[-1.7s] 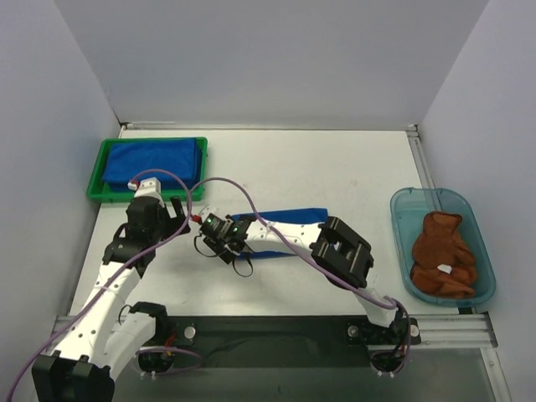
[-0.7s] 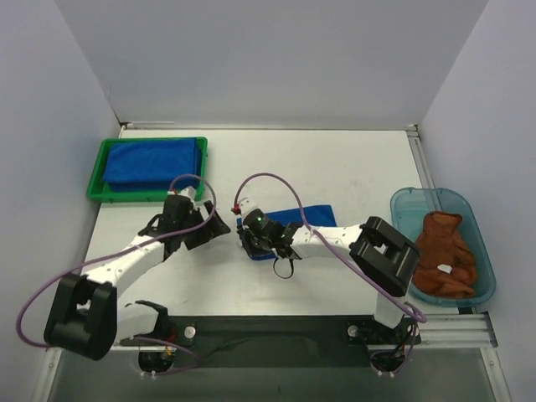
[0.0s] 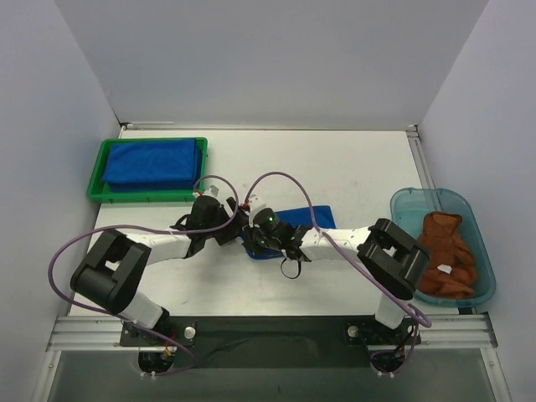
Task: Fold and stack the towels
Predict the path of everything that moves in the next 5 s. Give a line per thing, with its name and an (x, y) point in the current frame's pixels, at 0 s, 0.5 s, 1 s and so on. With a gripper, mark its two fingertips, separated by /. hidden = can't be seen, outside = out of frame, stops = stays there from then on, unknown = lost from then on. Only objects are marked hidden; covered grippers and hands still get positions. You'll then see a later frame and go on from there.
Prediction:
folded blue towel: (289, 232) (288, 232) (283, 232) (262, 214) (223, 178) (189, 157) (171, 155) (161, 158) (155, 162) (152, 162) (149, 162)
robot's left gripper: (238, 234)/(255, 222) (249, 234)/(253, 230) (248, 232)/(250, 231) (229, 199)/(230, 199) (194, 156)/(196, 155) (153, 128)/(154, 128) (138, 138)/(140, 138) (124, 142)/(126, 142) (123, 153)/(125, 154) (120, 151)/(122, 151) (102, 148)/(128, 149)
robot's right gripper: (246, 243)/(247, 243) (246, 240)/(246, 240) (242, 241)/(260, 232) (293, 236)/(320, 225) (309, 243)/(337, 232) (301, 239)/(327, 227) (297, 236)/(322, 223) (294, 234)/(319, 220) (294, 239)/(318, 224) (293, 240)/(318, 225) (292, 244)/(316, 228)

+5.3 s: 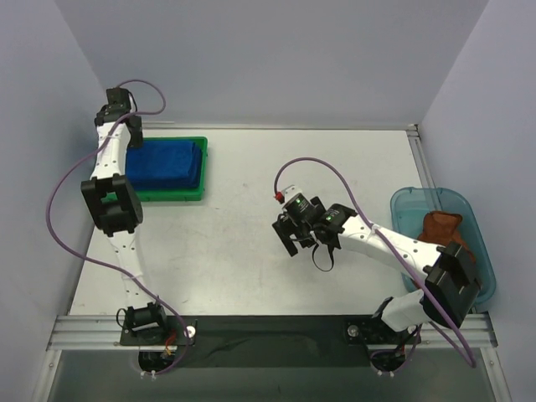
brown towel with white tag: (442, 247) (442, 247) (442, 247) (442, 247) (442, 247) (442, 247) (438, 246) (412, 210) (354, 145) (307, 201) (276, 238)
robot's left gripper: (107, 148)/(132, 148) (175, 173)/(184, 172) (189, 183)/(199, 181) (149, 179)/(181, 176) (184, 229)/(212, 233) (187, 229)/(214, 234) (187, 229)/(214, 234) (188, 230)/(215, 234) (188, 230)/(215, 234) (187, 228)/(214, 232) (211, 239)/(234, 240)
robot's right gripper: (291, 245)/(315, 229) (295, 242)/(320, 228) (310, 239)/(338, 227) (376, 201)/(408, 211) (438, 236)/(454, 262) (423, 244)/(428, 252) (418, 235)/(418, 236) (435, 156)/(435, 156) (358, 70)/(358, 70) (290, 255)/(298, 250) (295, 250)/(312, 245)

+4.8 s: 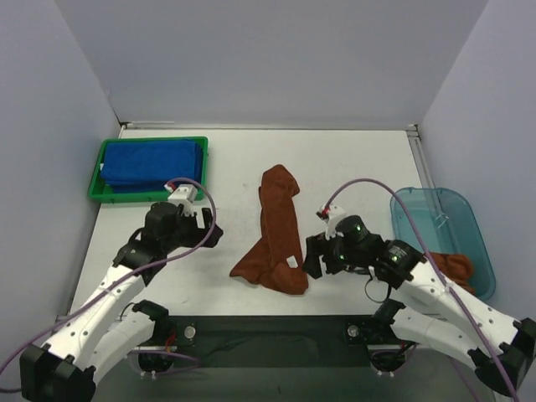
brown towel with white tag: (276, 238) (276, 238) (276, 238) (281, 231) (278, 244) (275, 255) (275, 255) (275, 256) (279, 256) (292, 256) (290, 252)
robot's left gripper: (198, 229)/(222, 230) (229, 263)/(251, 266) (235, 272)/(256, 279) (246, 272)/(246, 272) (248, 274)/(248, 274) (232, 285)/(249, 284) (246, 239)/(258, 235) (256, 235)/(256, 235) (312, 196)/(313, 196) (302, 225)/(323, 232) (252, 242)/(267, 246)
robot's right gripper: (301, 265)/(317, 257) (282, 263)/(298, 257) (278, 274)/(292, 269) (307, 252)/(307, 252) (334, 265)/(335, 265) (320, 260)/(331, 260) (277, 237)/(286, 236) (289, 241)/(297, 240) (331, 226)/(342, 226) (349, 231)/(362, 233) (321, 252)/(329, 253)

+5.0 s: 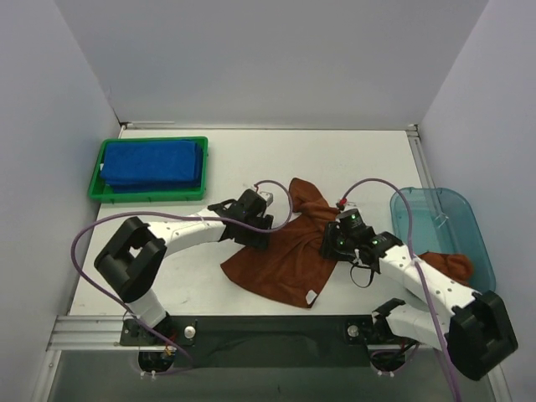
brown towel with white tag: (290, 251) (283, 261) (276, 271) (273, 275) (273, 275) (274, 268) (276, 264) (276, 264) (276, 264) (266, 264) (262, 264)
robot's left gripper: (252, 242)/(267, 246) (240, 272)/(249, 274) (222, 288)/(243, 290) (193, 237)/(216, 231) (185, 237)/(207, 231) (186, 236)/(208, 230) (190, 237)/(212, 232) (238, 206)/(258, 206) (266, 193)/(274, 195) (236, 198)/(242, 198) (226, 199)/(232, 199)
robot's right gripper: (321, 252)/(329, 253) (329, 254)/(336, 257) (308, 237)/(320, 236) (265, 221)/(275, 208) (254, 233)/(256, 225) (268, 201)/(269, 201) (319, 214)/(331, 216) (323, 213)/(335, 214) (322, 221)/(337, 223) (315, 227)/(327, 228) (289, 221)/(295, 220)

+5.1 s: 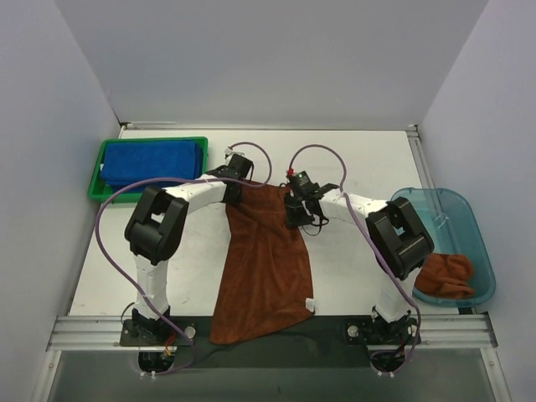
brown towel with white tag: (262, 264) (270, 262) (280, 268) (280, 266) (279, 263) (278, 261) (276, 260) (272, 259) (268, 253) (260, 245) (261, 243)
robot's left gripper: (226, 199)/(232, 199) (224, 201)/(230, 201) (225, 209)/(238, 208) (248, 188)/(269, 190) (251, 194)/(258, 195) (251, 196)/(251, 196) (316, 175)/(316, 175) (230, 191)/(230, 191) (226, 163)/(228, 164) (213, 164)/(236, 167) (219, 230)/(241, 232)
robot's right gripper: (289, 224)/(293, 224) (317, 231)/(317, 231) (329, 240)/(332, 240) (329, 218)/(345, 220) (327, 224)/(337, 226) (327, 223)/(333, 225) (355, 206)/(373, 214) (338, 211)/(352, 215) (306, 212)/(317, 212) (304, 218)/(309, 218) (293, 231)/(297, 232)

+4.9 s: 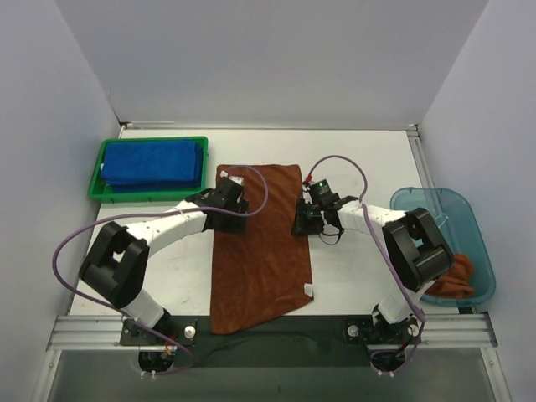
brown towel with white tag: (260, 245) (266, 226) (267, 221) (266, 221) (266, 221) (266, 221) (266, 223) (271, 240) stops
robot's left gripper: (220, 226)/(241, 228) (229, 206)/(250, 206) (204, 204)/(230, 206) (177, 228)/(204, 229) (175, 228)/(201, 229) (175, 228)/(201, 229) (175, 228)/(201, 229) (175, 229)/(201, 230) (184, 232)/(209, 233) (186, 232)/(211, 234) (192, 235)/(216, 237)
robot's right gripper: (293, 232)/(297, 233) (300, 209)/(305, 210) (299, 238)/(308, 237) (300, 267)/(309, 264) (297, 267)/(303, 264) (298, 264)/(298, 264) (296, 278)/(296, 278) (310, 315)/(315, 311) (306, 302)/(311, 299) (306, 319)/(307, 317) (315, 321)/(317, 320)

